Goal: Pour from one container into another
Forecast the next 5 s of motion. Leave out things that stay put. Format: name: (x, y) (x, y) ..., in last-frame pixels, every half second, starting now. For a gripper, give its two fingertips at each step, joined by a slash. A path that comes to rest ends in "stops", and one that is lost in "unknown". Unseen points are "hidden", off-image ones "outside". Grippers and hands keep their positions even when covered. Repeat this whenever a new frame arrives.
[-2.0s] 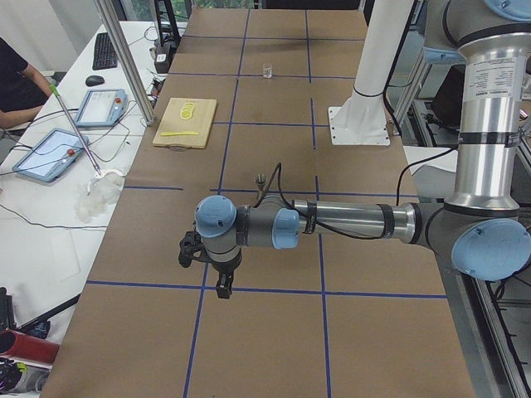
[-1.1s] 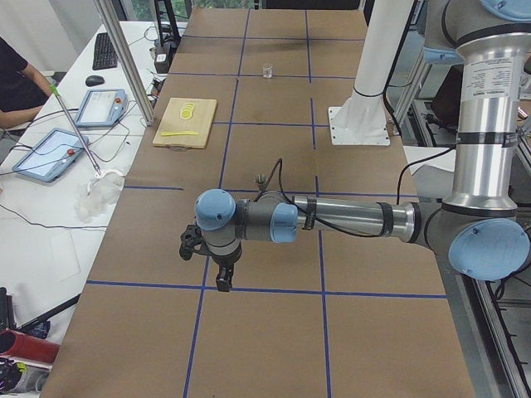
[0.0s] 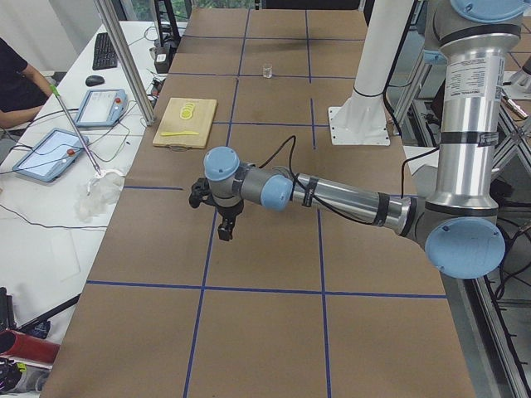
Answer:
robot's left gripper: (229, 231)/(238, 207) (240, 203)/(247, 181) (255, 187)/(260, 167) (257, 184)/(260, 165) (265, 185)/(267, 166) (269, 191)/(271, 172) (269, 194)/(271, 176) (267, 196)/(269, 179) (265, 198)/(266, 181) stops

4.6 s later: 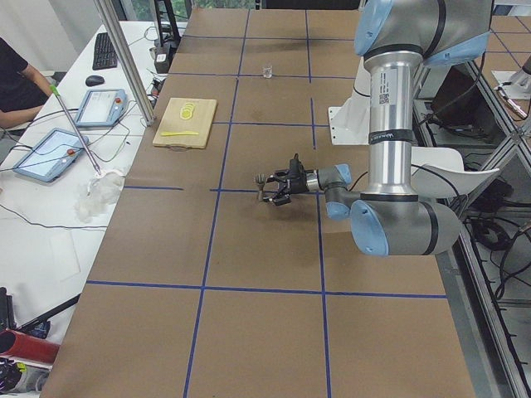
metal jigger: (261, 187) (261, 187) (261, 187) (261, 187) (261, 187) (261, 187) (261, 187) (259, 183) (257, 177) (257, 169) (256, 162)
robot's left gripper: (263, 200)/(264, 182) (262, 200)/(263, 183) (262, 199)/(264, 183) (261, 198)/(262, 183) (257, 199)/(259, 183) (254, 197)/(256, 181) (253, 199)/(254, 184) (251, 191)/(252, 183) (250, 183)/(251, 180) (249, 174)/(250, 171) (250, 164)/(251, 161)

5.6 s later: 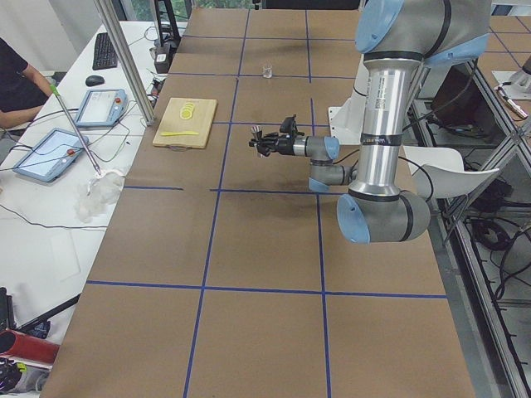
metal jigger: (258, 140) (255, 135) (252, 130) stops
robot's left gripper: (249, 144)/(251, 142) (246, 140)/(248, 138) (242, 133)/(244, 131) stops
robot's right gripper: (257, 12)/(255, 6) (255, 17)/(254, 12) (256, 31)/(255, 26) (265, 47)/(264, 41) (272, 56)/(272, 49) (278, 64)/(278, 55) (278, 70)/(278, 61) (277, 75)/(277, 66) (272, 76)/(273, 67) (267, 75)/(268, 66) (265, 77)/(266, 68)

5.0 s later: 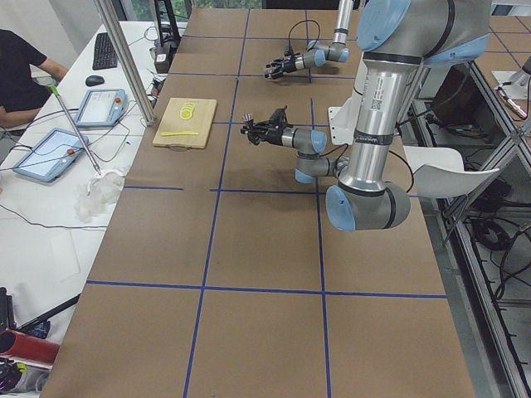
metal jigger: (250, 127) (250, 126) (250, 126) (250, 124) (253, 117) (255, 110) (259, 107) (262, 104) (265, 102) (266, 100) (267, 98)
small clear glass cup: (267, 71) (267, 70) (266, 69) (266, 68) (266, 67) (267, 66) (273, 65) (280, 64) (283, 63) (279, 63) (274, 64)
robot's left gripper: (241, 131)/(243, 129) (241, 131)/(243, 128) (241, 130)/(243, 128) (241, 129)/(243, 126) (242, 127)/(244, 124) (248, 113)/(250, 111) (256, 105)/(259, 103) (258, 105)/(261, 104) (258, 103)/(261, 101) (260, 100)/(263, 98) (261, 98)/(265, 97)
robot's right gripper: (265, 77)/(266, 68) (264, 78)/(264, 71) (263, 77)/(263, 72) (262, 73)/(261, 68) (261, 70)/(261, 65) (263, 73)/(262, 67) (274, 76)/(271, 70) (281, 75)/(278, 68) (281, 71)/(278, 63) (277, 73)/(274, 64) (269, 73)/(266, 64)

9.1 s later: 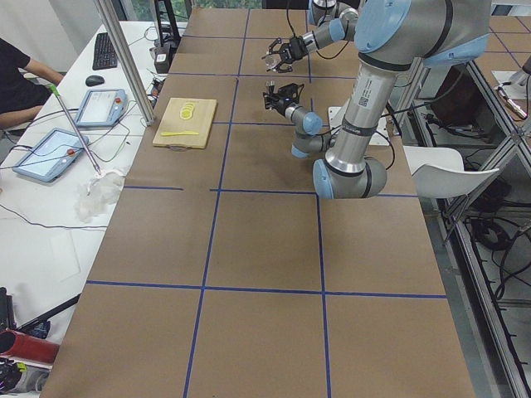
metal jigger: (270, 95) (271, 95) (271, 95) (271, 95) (271, 95) (271, 95) (271, 94) (271, 93) (269, 93) (264, 95) (258, 113)
robot's left gripper: (264, 95)/(267, 94) (265, 95)/(268, 94) (265, 95)/(268, 94) (265, 95)/(268, 94) (265, 95)/(268, 94) (265, 95)/(268, 94) (264, 95)/(267, 94) (264, 94)/(267, 93) (263, 93)/(266, 92) (256, 97)/(259, 96) (245, 111)/(248, 110)
robot's right gripper: (267, 71)/(262, 60) (265, 70)/(261, 59) (265, 70)/(261, 59) (265, 70)/(261, 59) (265, 70)/(261, 59) (265, 70)/(261, 59) (265, 70)/(261, 59) (266, 72)/(262, 61) (264, 67)/(261, 56) (264, 62)/(261, 53) (262, 60)/(260, 52)

